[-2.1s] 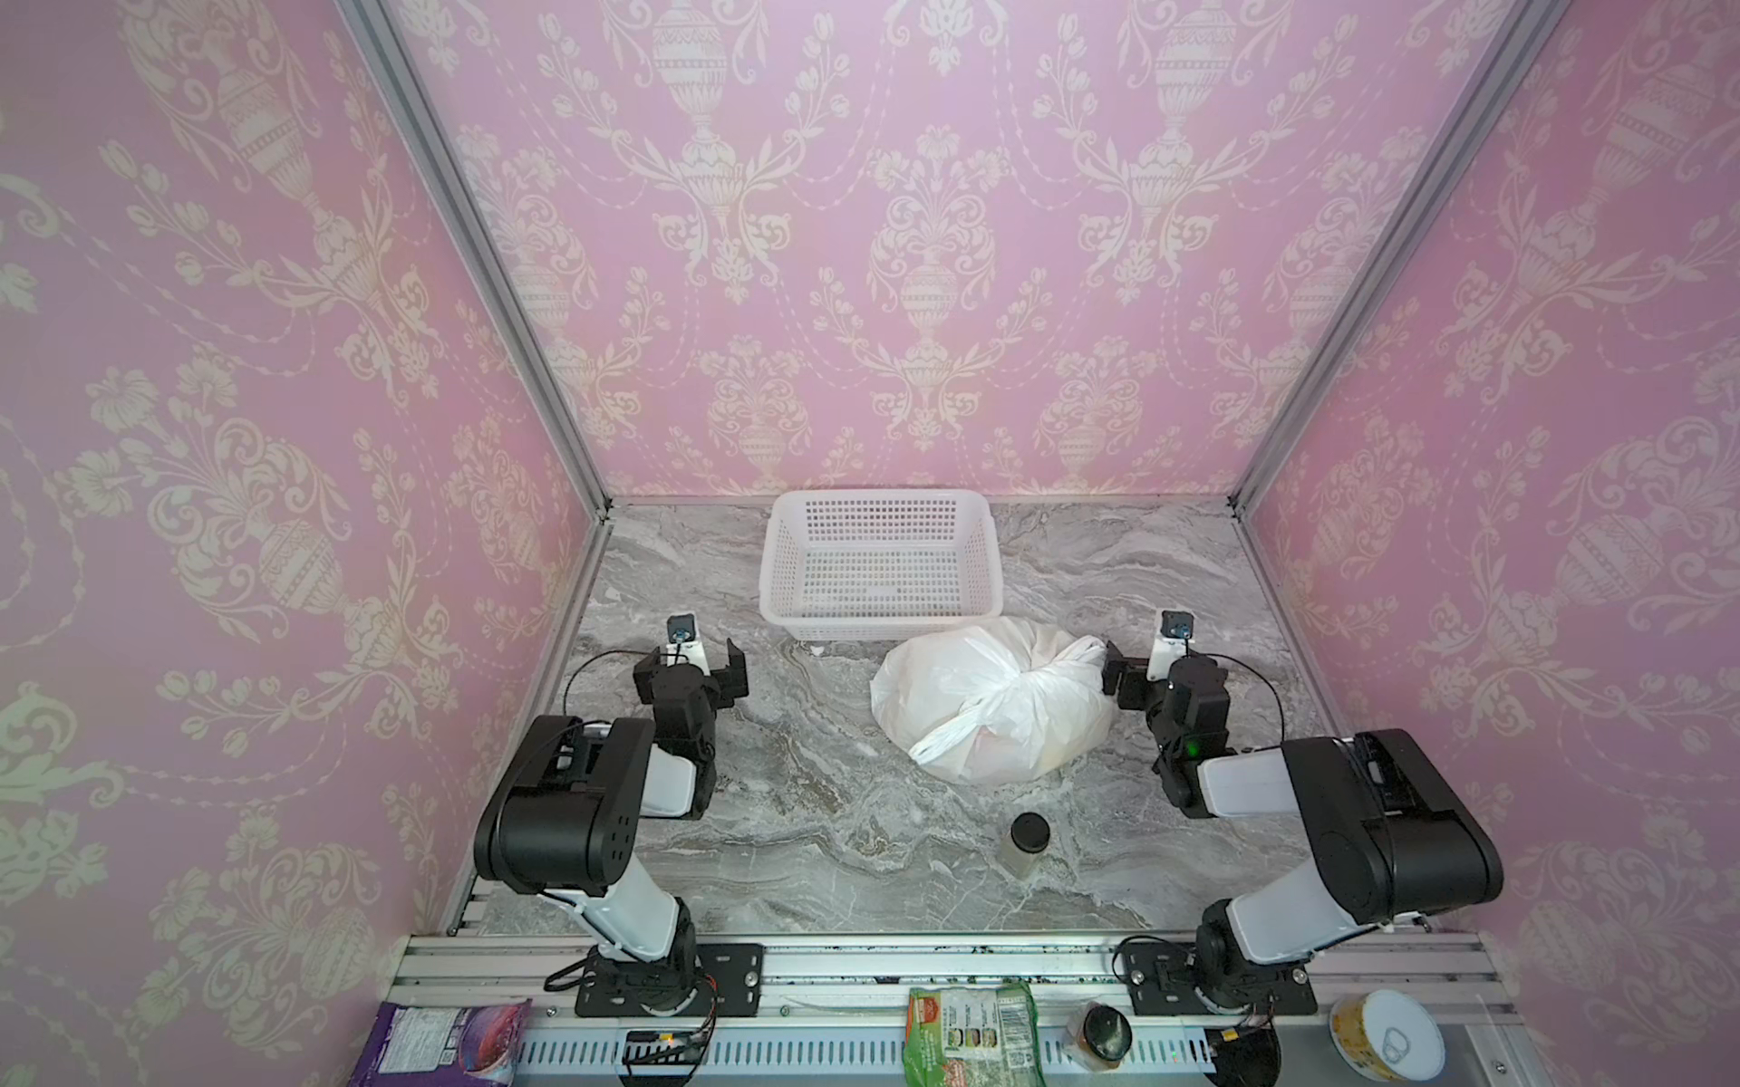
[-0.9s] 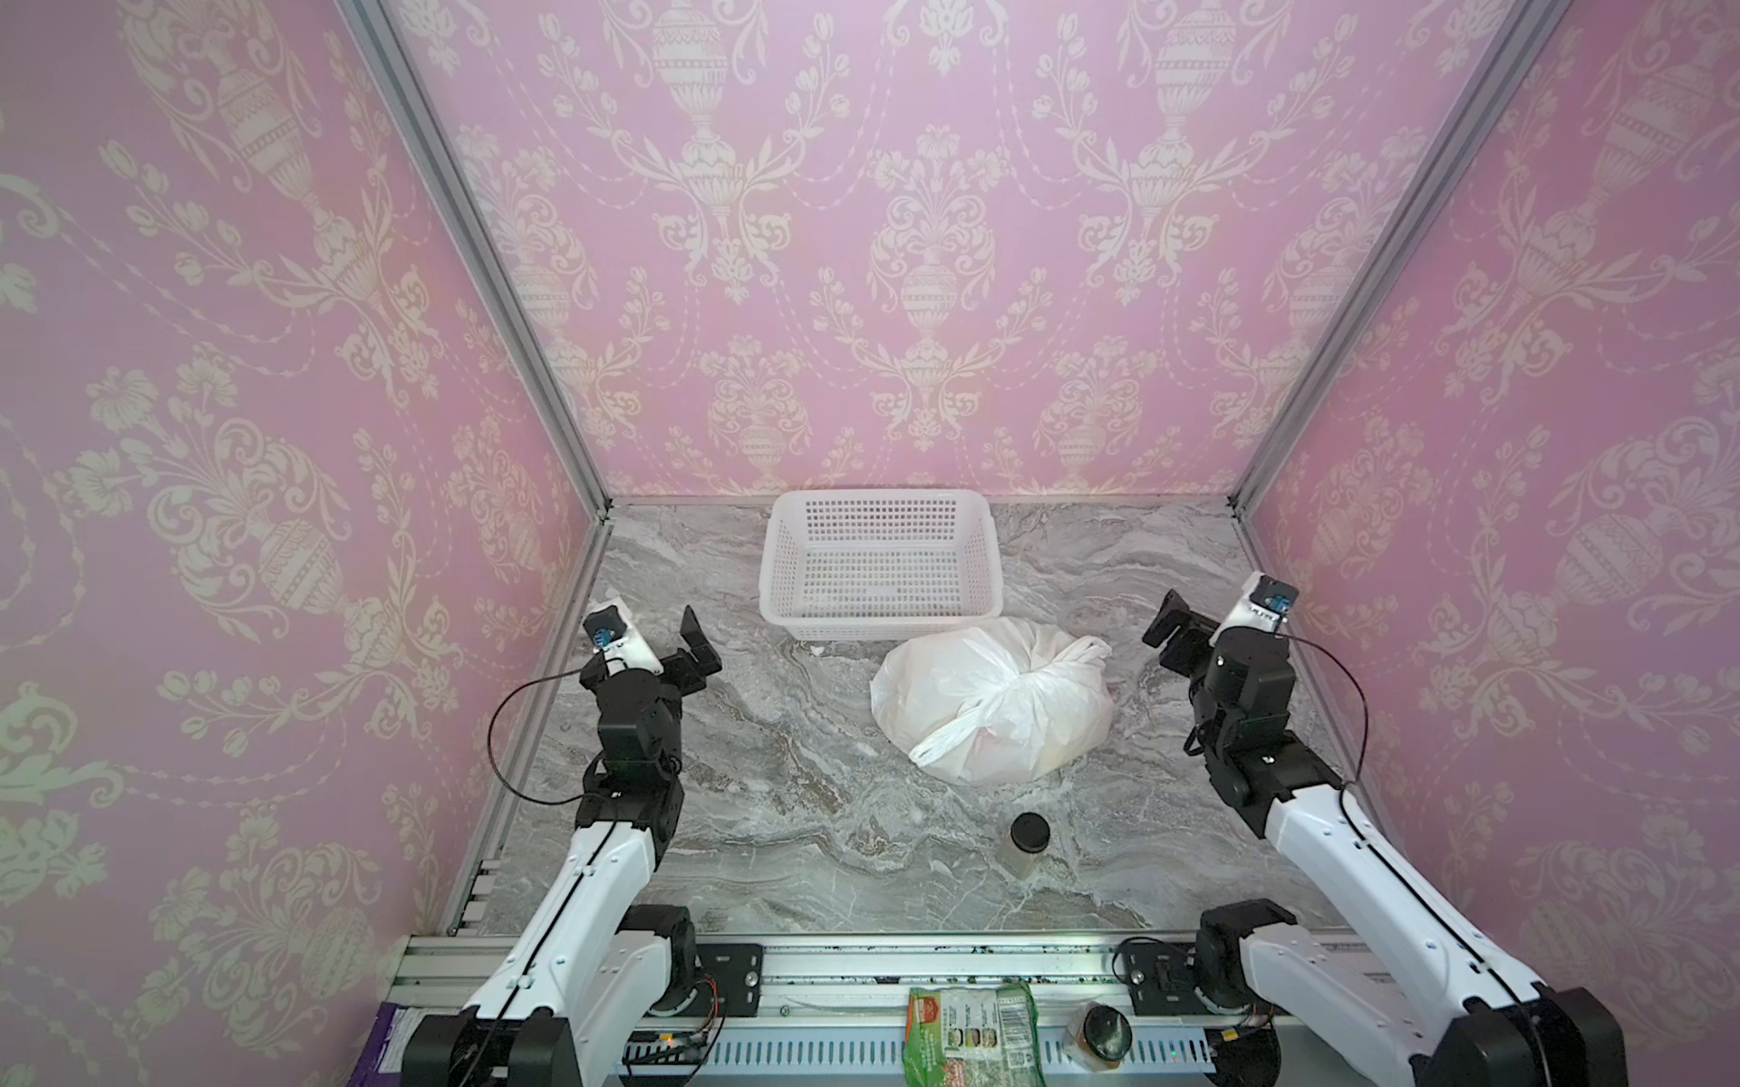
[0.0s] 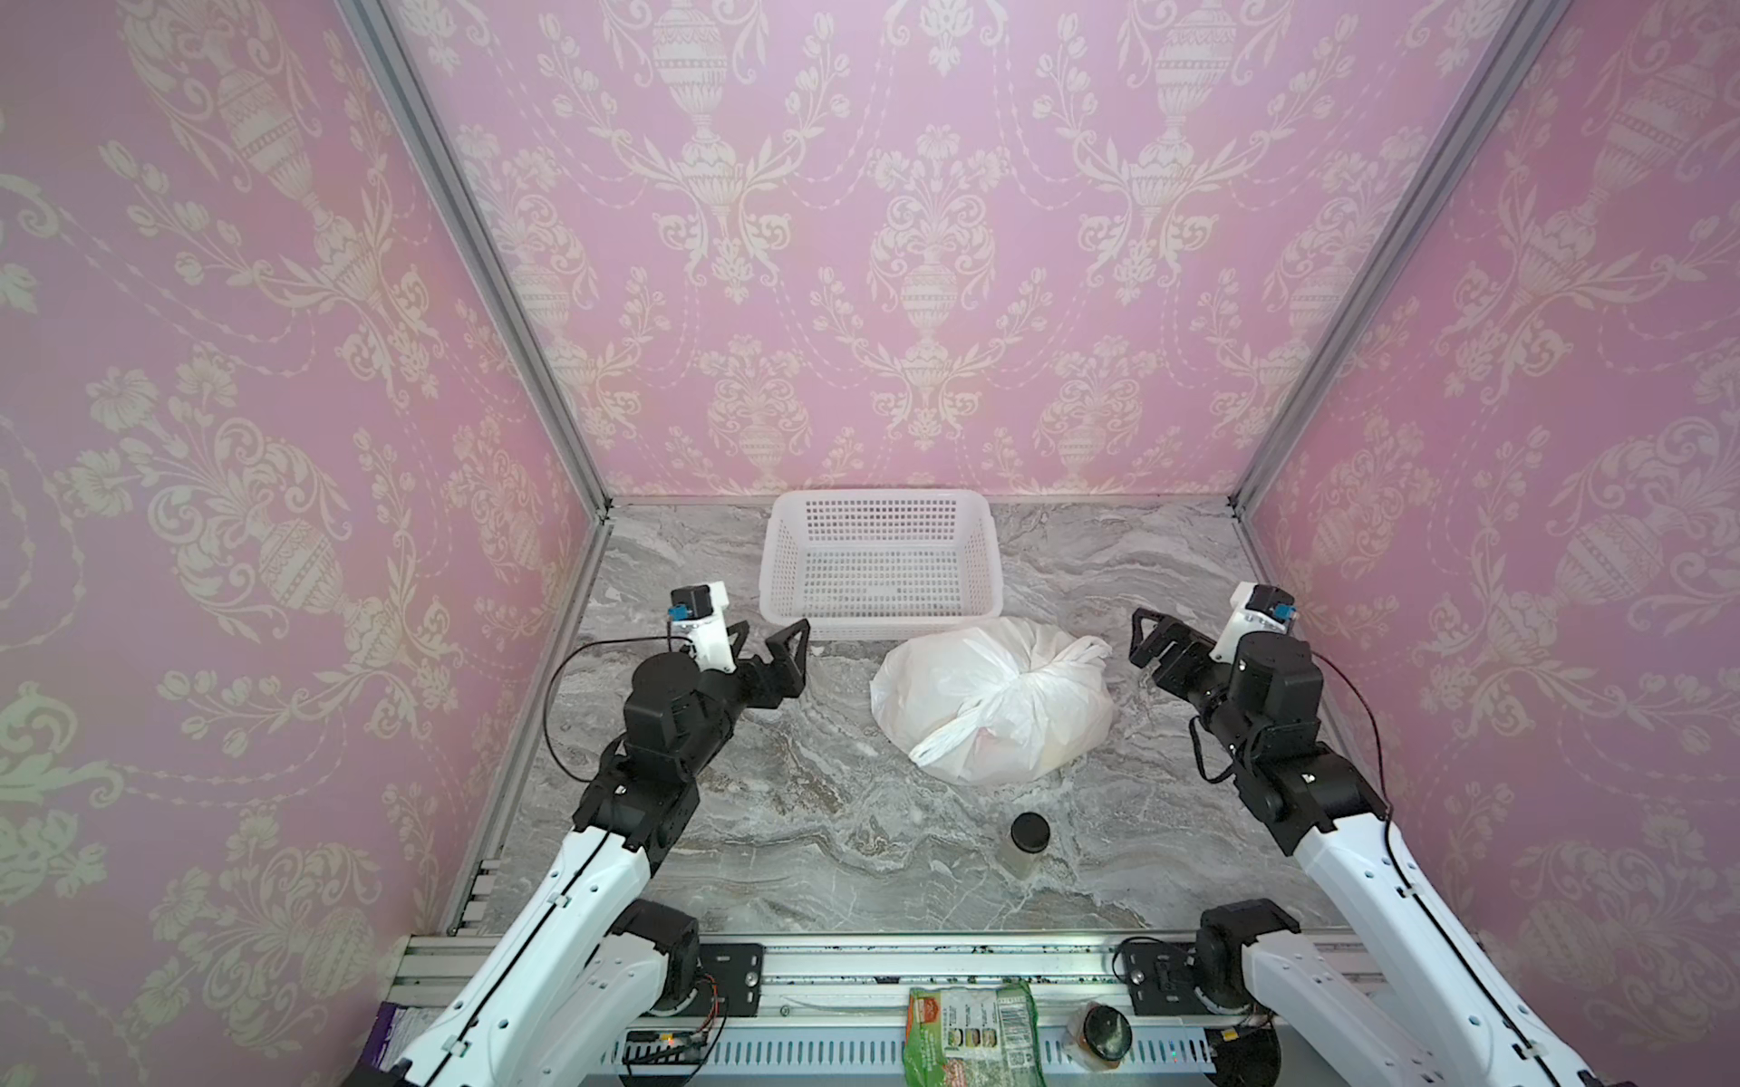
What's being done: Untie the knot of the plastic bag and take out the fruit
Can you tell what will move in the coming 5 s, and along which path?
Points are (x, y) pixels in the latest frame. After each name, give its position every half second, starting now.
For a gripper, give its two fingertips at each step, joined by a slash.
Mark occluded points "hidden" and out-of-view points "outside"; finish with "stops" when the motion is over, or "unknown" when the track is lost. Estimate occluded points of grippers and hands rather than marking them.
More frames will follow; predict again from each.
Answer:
white plastic bag: (992, 698) (994, 698) (997, 697) (978, 698) (905, 710) (859, 717) stops
robot's left gripper: (747, 627)/(806, 625) (924, 645)/(981, 682) (937, 656)/(984, 687) (934, 670)/(935, 671) (797, 680)/(799, 680) (789, 682)/(790, 682) (783, 678)/(785, 678) (770, 681)/(772, 681) (745, 682)/(747, 682) (717, 692)/(719, 692) (702, 698)/(707, 697)
robot's right gripper: (1137, 613)/(1195, 643) (1131, 610)/(1189, 640) (1131, 611)/(1189, 641) (1105, 620)/(1163, 640) (977, 667)/(1033, 647) (880, 723)/(928, 680) (836, 698)/(869, 674) (874, 688)/(874, 688) (935, 669)/(936, 669) (988, 674)/(989, 674) (1004, 670)/(1034, 671)

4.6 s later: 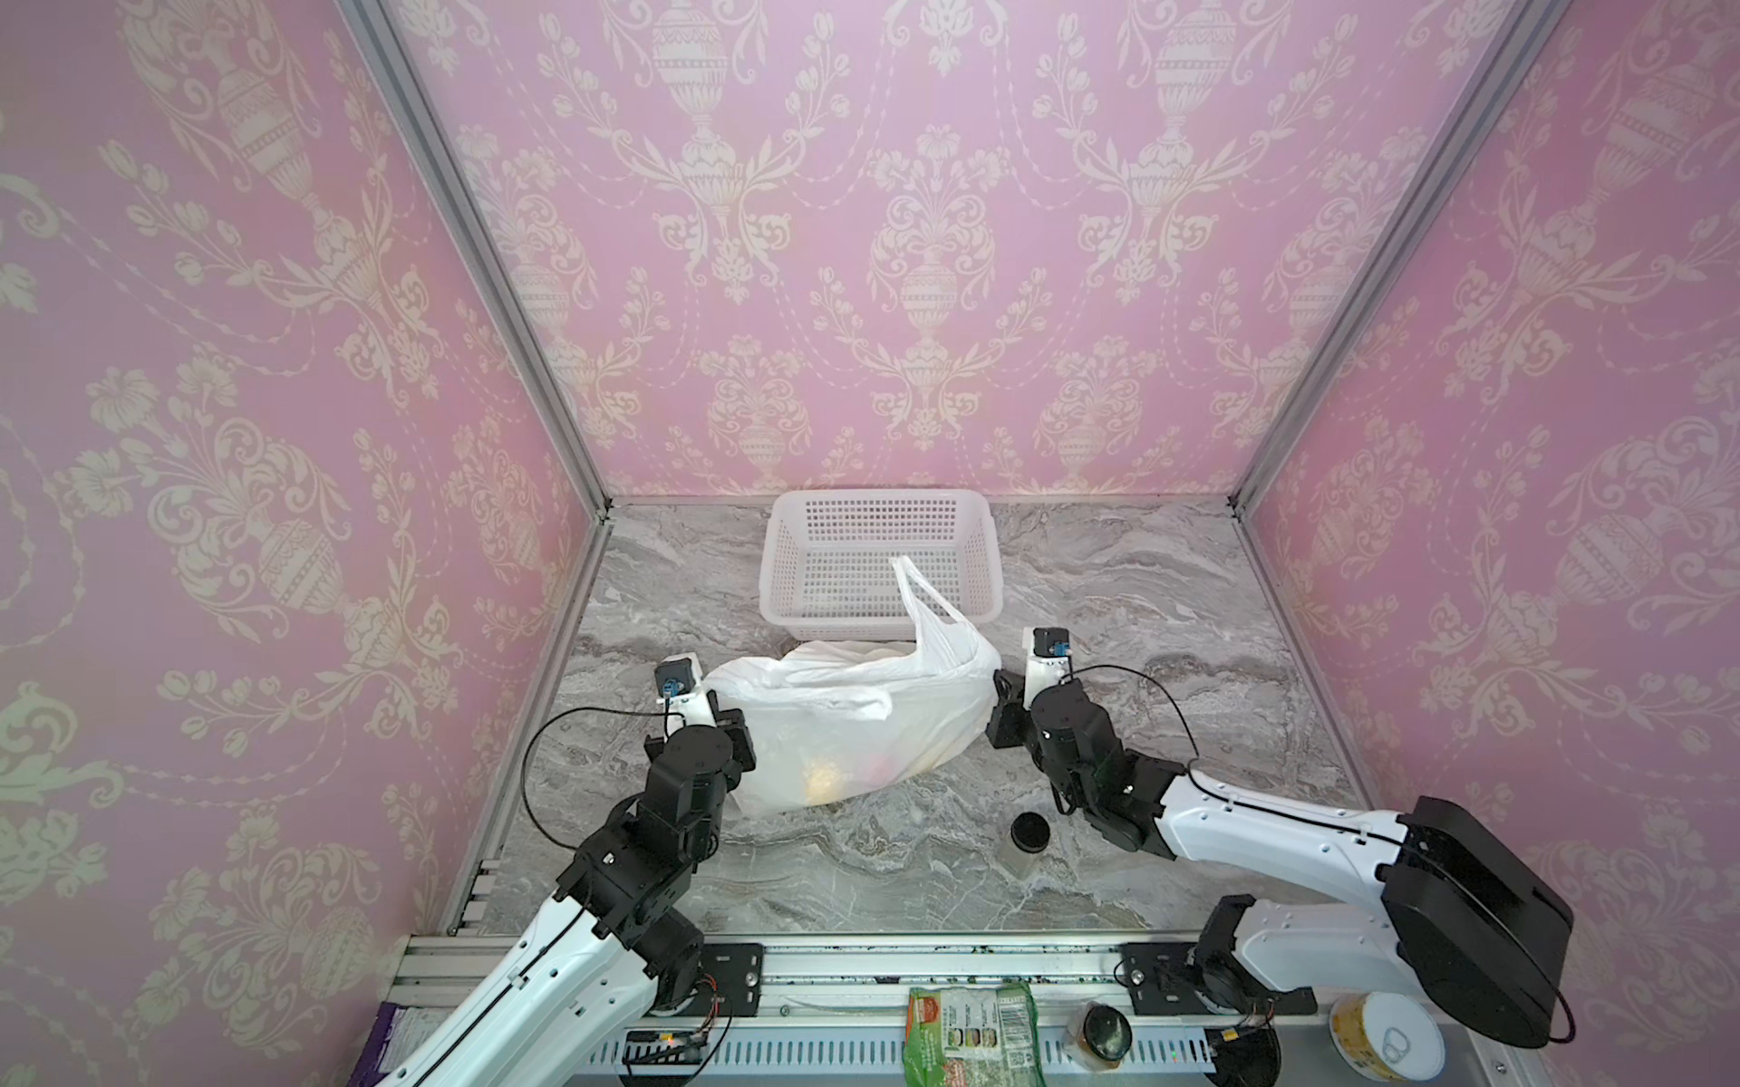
white plastic bag: (851, 717) (848, 720) (854, 723) (852, 725) (857, 719) (864, 717) (862, 717) (862, 717) (862, 715) (870, 715) (886, 666)
robot's left gripper: (711, 694)/(713, 693) (697, 700)/(713, 696) (684, 707)/(739, 696) (684, 705)/(743, 694) (665, 676)/(744, 664) (799, 713)/(857, 727) (783, 739)/(843, 743) (799, 791)/(854, 791) (869, 773)/(875, 773) (823, 659)/(824, 659) (842, 556)/(843, 555)
robot's right gripper: (997, 674)/(998, 674) (1000, 668)/(1044, 668) (935, 627)/(999, 611) (939, 638)/(963, 632) (977, 593)/(977, 593) (990, 587)/(990, 587) (992, 594)/(993, 594) (992, 596)/(992, 596) (990, 603)/(991, 603) (1032, 603)/(1033, 603) (1064, 568)/(1064, 568)

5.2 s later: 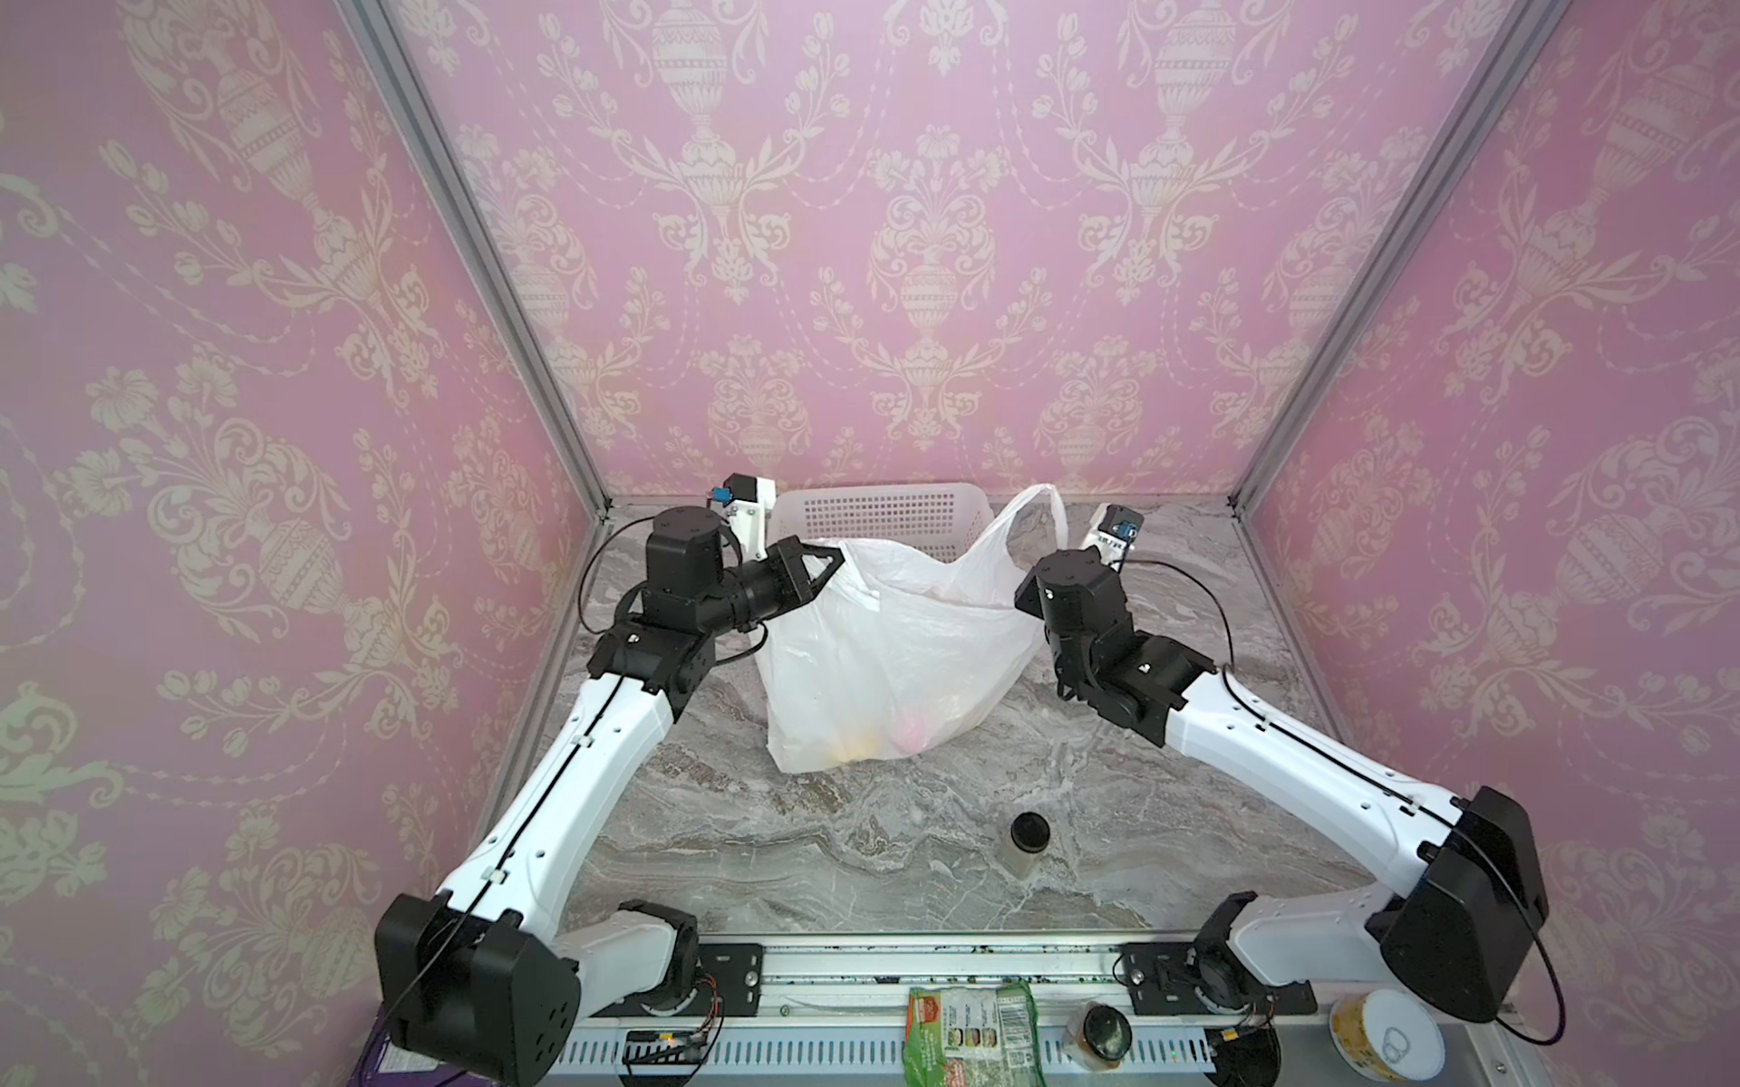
white plastic bag: (892, 647) (865, 693) (862, 697) (859, 701) (850, 702) (821, 694) (784, 693) (770, 720) (792, 730) stops
robot's left gripper: (840, 556)/(841, 555) (803, 642)/(839, 633) (679, 617)/(755, 603) (773, 586)/(846, 592) (803, 597)/(873, 617) (824, 602)/(826, 603) (711, 557)/(713, 557) (770, 607)/(772, 607) (811, 607)/(812, 607) stops
robot's right gripper: (1059, 554)/(1059, 555) (1031, 564)/(1032, 564) (1028, 574)/(1073, 591) (988, 609)/(1049, 619) (980, 614)/(1042, 621) (976, 615)/(1037, 620) (962, 619)/(1026, 615) (907, 655)/(969, 647) (910, 672)/(972, 675) (803, 676)/(863, 663) (799, 686)/(808, 679)

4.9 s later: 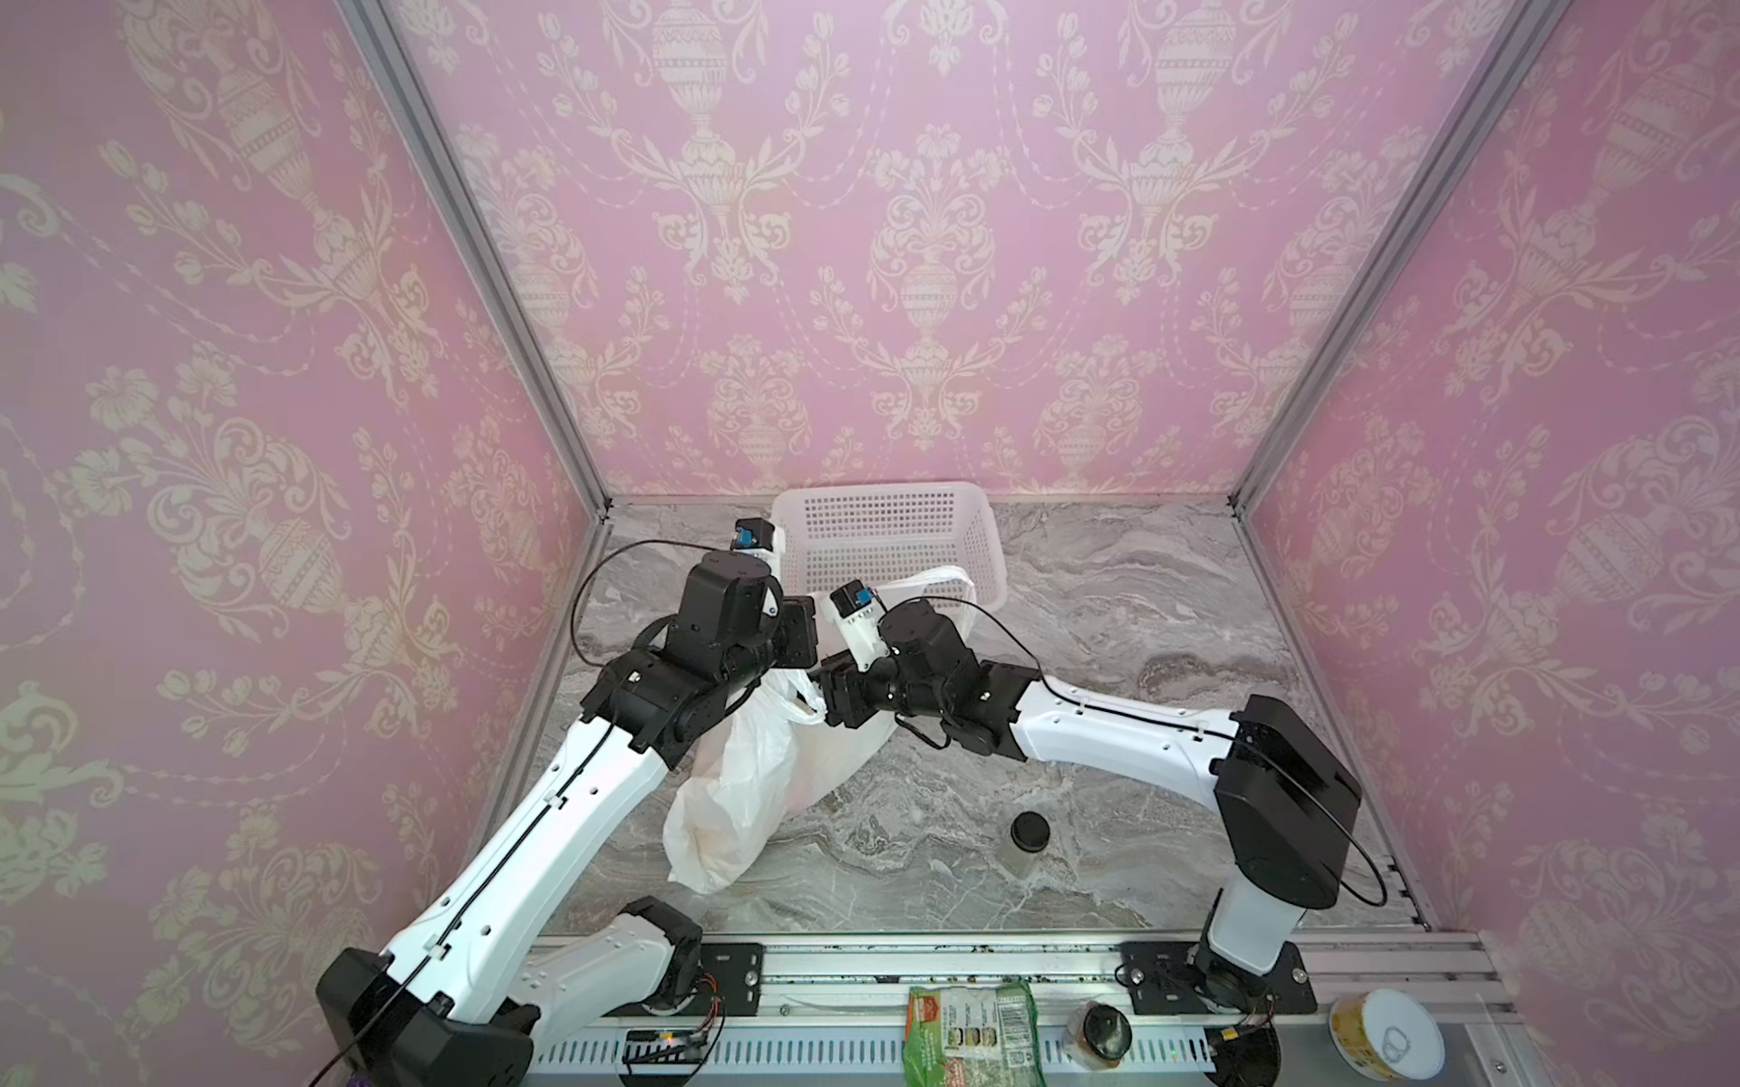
white plastic bag: (791, 734) (780, 738) (762, 732) (728, 688) (716, 676) (731, 712) (723, 713) (708, 715) (705, 715) stops
round yellow fruit: hidden hidden (791, 690) hidden (744, 683) (760, 696) stops
green fruit: hidden hidden hidden hidden (699, 617) hidden (729, 636) hidden hidden hidden hidden
robot's left gripper: (806, 610)/(808, 610) (769, 617)/(771, 617) (701, 606)/(703, 606) (664, 489)/(667, 488) (687, 585)/(689, 585) (733, 636)/(738, 636) (668, 645)/(750, 627) (568, 756)/(628, 690) (654, 750)/(702, 704) (669, 784)/(713, 732) (805, 763)/(870, 729)
robot's right gripper: (790, 687)/(820, 667) (824, 710)/(825, 710) (863, 784)/(863, 783) (828, 774)/(845, 736) (811, 734)/(843, 694) (830, 697)/(884, 661) (820, 748)/(861, 691) (809, 762)/(849, 706) (812, 689)/(837, 670) (816, 640)/(817, 639) (816, 636)/(817, 636)

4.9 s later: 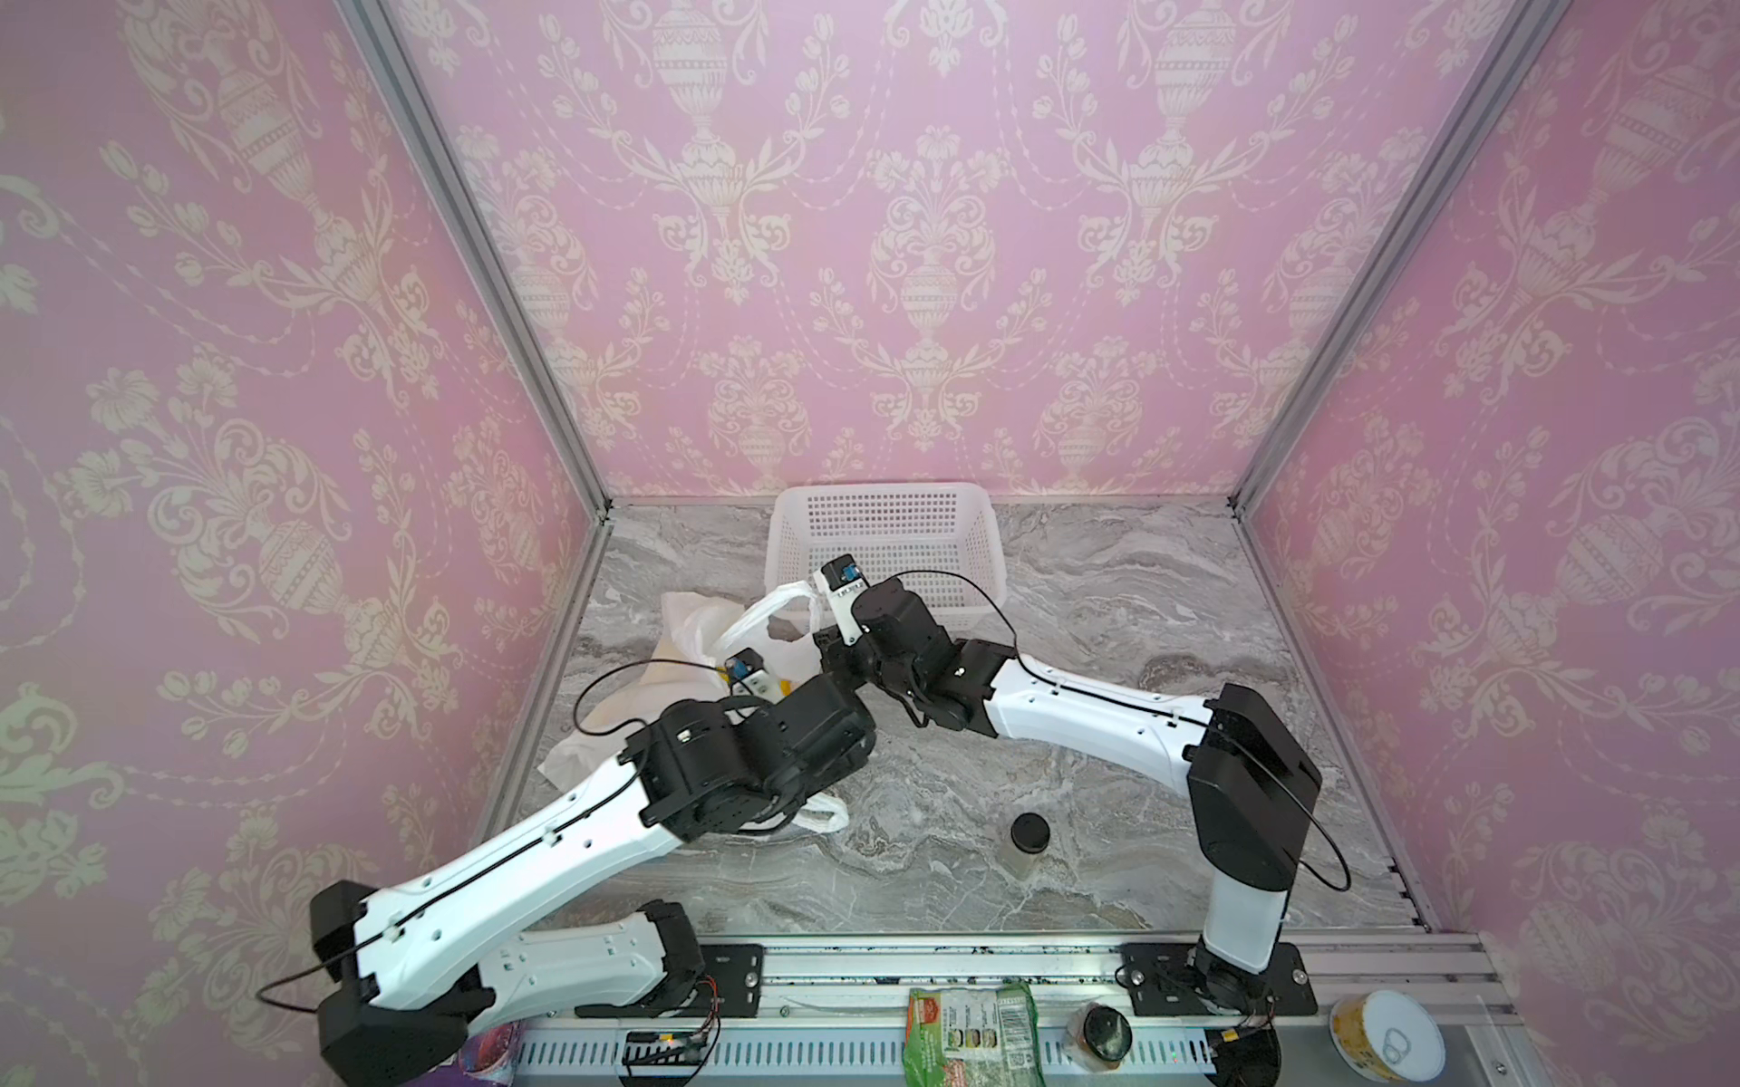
white plastic bag: (693, 715) (699, 712) (696, 698) (706, 704) (712, 712) (715, 720) (733, 716) (793, 699) (847, 698) (865, 723) (860, 723)
white perforated basket: (886, 554) (886, 554) (886, 554) (886, 554) (886, 554) (886, 554) (886, 554) (975, 583) (1042, 615) stops
round yellow fruit: (769, 690) (764, 685) (758, 671) (764, 677) (768, 682) (769, 688) (769, 683) hidden (930, 715) stops
long yellow fruit: (726, 674) (726, 671) hidden (731, 663) hidden hidden hidden hidden (916, 685) (900, 693) (895, 695)
small orange fruit: hidden (718, 698) hidden hidden hidden hidden hidden hidden (903, 728) (884, 728) (881, 728)
green fruit: hidden hidden hidden hidden hidden hidden hidden (845, 639) (892, 650) (895, 674) hidden
yellow mango: hidden hidden hidden hidden hidden hidden hidden hidden (875, 663) (865, 677) (848, 686)
robot's left gripper: (784, 772)/(846, 736) (736, 765)/(795, 714) (750, 793)/(808, 740) (741, 770)/(790, 719) (704, 688)/(769, 646) (675, 662)/(748, 640) (730, 635)/(732, 634) (835, 568)/(837, 569) (899, 548)/(900, 549) (856, 647)/(858, 648) (825, 652)/(826, 652)
robot's right gripper: (816, 636)/(816, 636) (828, 614)/(830, 614) (791, 579)/(791, 579) (799, 634)/(849, 613) (855, 654)/(912, 626) (960, 531)/(1020, 536) (978, 541)/(1001, 545) (1085, 598)/(1092, 602) (1142, 665)/(1149, 672) (1109, 622)/(1151, 641) (907, 736)/(930, 712)

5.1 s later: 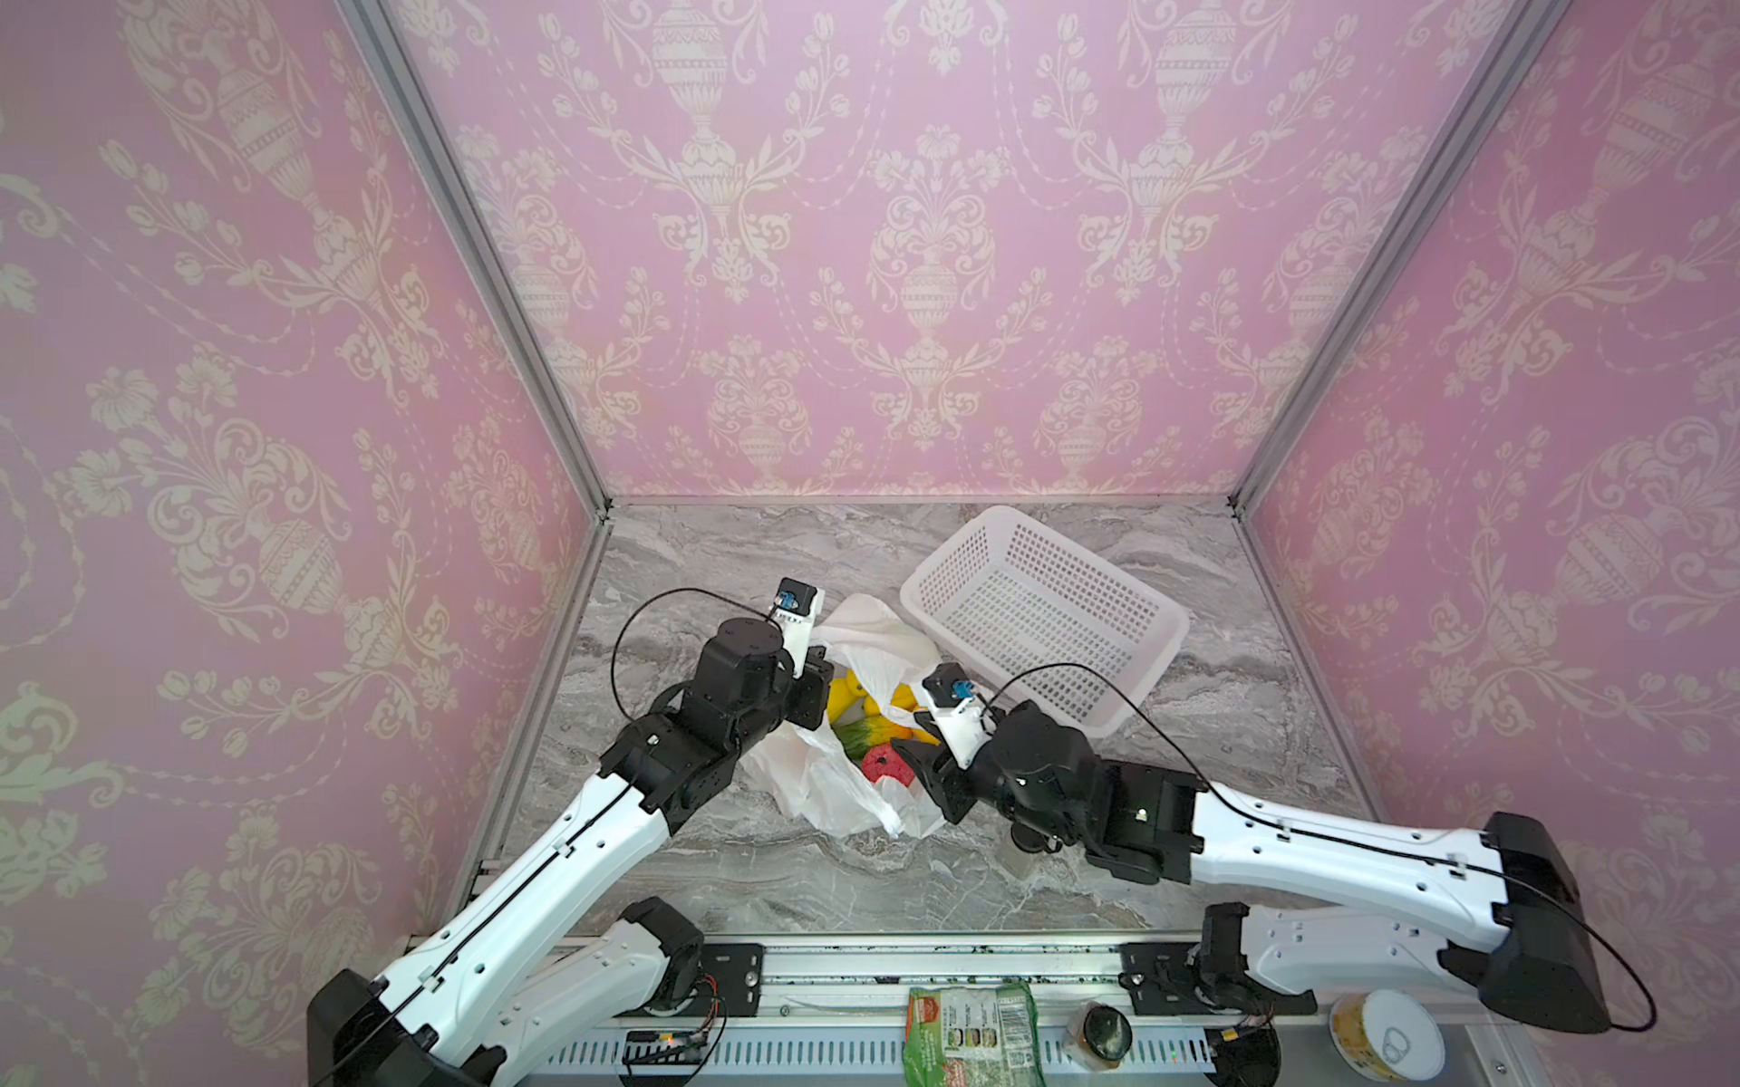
white plastic bag: (859, 723) (861, 723) (862, 723) (858, 726) (859, 724) (862, 701) (854, 645) (857, 678) (861, 690) stops
round yellow fruit: (935, 717) (935, 716) (932, 710) (927, 715) (926, 714) (919, 707) (901, 691) (894, 696) (901, 708) stops
red fruit: (886, 766) (886, 766) (900, 761) (896, 761) (893, 761) (889, 761) hidden hidden (836, 737) stops
small orange fruit: (881, 728) (883, 728) (886, 728) (882, 728) (878, 727) (878, 726) hidden hidden (850, 701) stops
green fruit: hidden (889, 674) hidden hidden hidden (901, 645) (895, 639) (893, 641) (893, 648) (889, 649) hidden
yellow mango: (845, 688) (855, 680) (862, 679) (861, 679) (860, 671) (862, 650) (864, 634) (857, 637) (857, 640) stops
robot's left gripper: (821, 652)/(823, 653) (819, 644)/(827, 646) (823, 627)/(878, 651) (823, 637)/(873, 656) (819, 641)/(873, 660) (842, 656)/(852, 659) (837, 504)/(839, 504) (832, 631)/(834, 631) (838, 647)/(839, 648) (824, 648)/(826, 648) (818, 646)/(819, 646)
robot's right gripper: (893, 741)/(915, 718) (900, 711)/(963, 674) (918, 693)/(984, 646) (883, 744)/(933, 677) (909, 688)/(935, 661) (944, 600)/(945, 600) (965, 598)/(966, 598) (964, 616)/(998, 610) (914, 716)/(965, 672) (846, 758)/(876, 726) (835, 743)/(879, 708)

